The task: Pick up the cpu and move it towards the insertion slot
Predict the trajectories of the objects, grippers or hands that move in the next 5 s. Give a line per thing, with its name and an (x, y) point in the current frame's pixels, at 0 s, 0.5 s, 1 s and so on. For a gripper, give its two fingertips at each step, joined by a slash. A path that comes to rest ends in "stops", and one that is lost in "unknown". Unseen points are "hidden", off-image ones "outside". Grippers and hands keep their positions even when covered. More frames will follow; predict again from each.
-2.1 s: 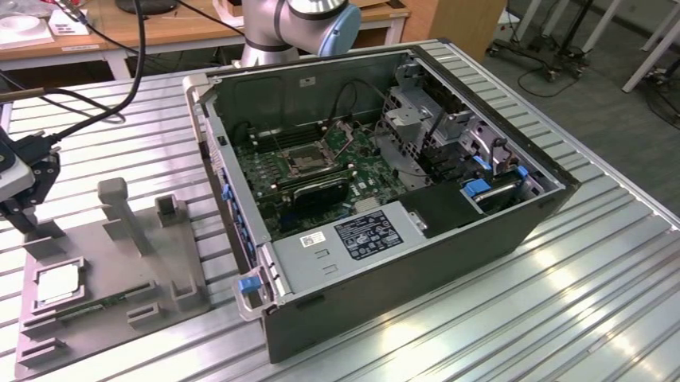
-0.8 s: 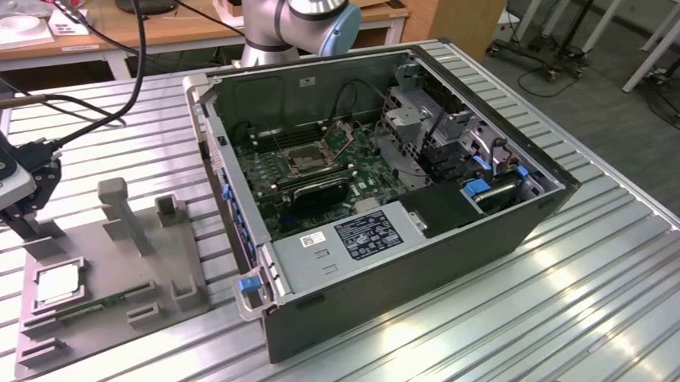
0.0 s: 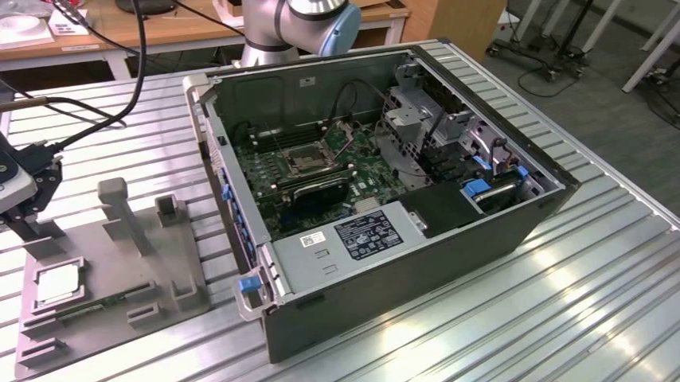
gripper: (35, 230)/(35, 230) (36, 231)/(36, 231) (37, 232)/(37, 232) (38, 234)/(38, 234) (38, 237)/(38, 237) (39, 243)/(39, 244) (42, 250)/(42, 250) (45, 256)/(45, 256) (47, 260)/(47, 260) stops

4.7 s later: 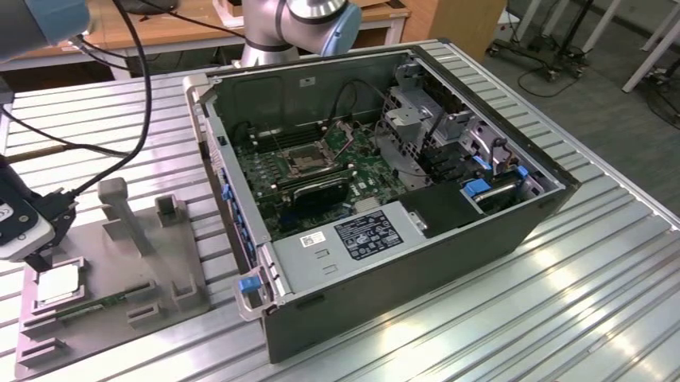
gripper: (48, 262)/(48, 262) (50, 263)/(50, 263) (50, 264)/(50, 264) (51, 267)/(51, 267) (54, 271)/(54, 271) (54, 273)/(54, 273) (52, 276)/(52, 276) (54, 278)/(54, 278) (54, 278)/(54, 278) (55, 278)/(54, 278) (63, 275)/(45, 281)

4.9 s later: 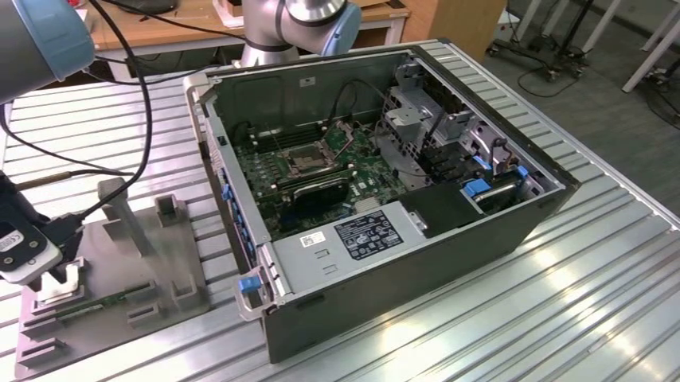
gripper: (61, 276)/(47, 280) (71, 272)/(36, 283) (75, 270)/(30, 284) (77, 271)/(32, 286) (78, 273)/(33, 287) (79, 273)/(35, 287) (81, 273)/(37, 287) stops

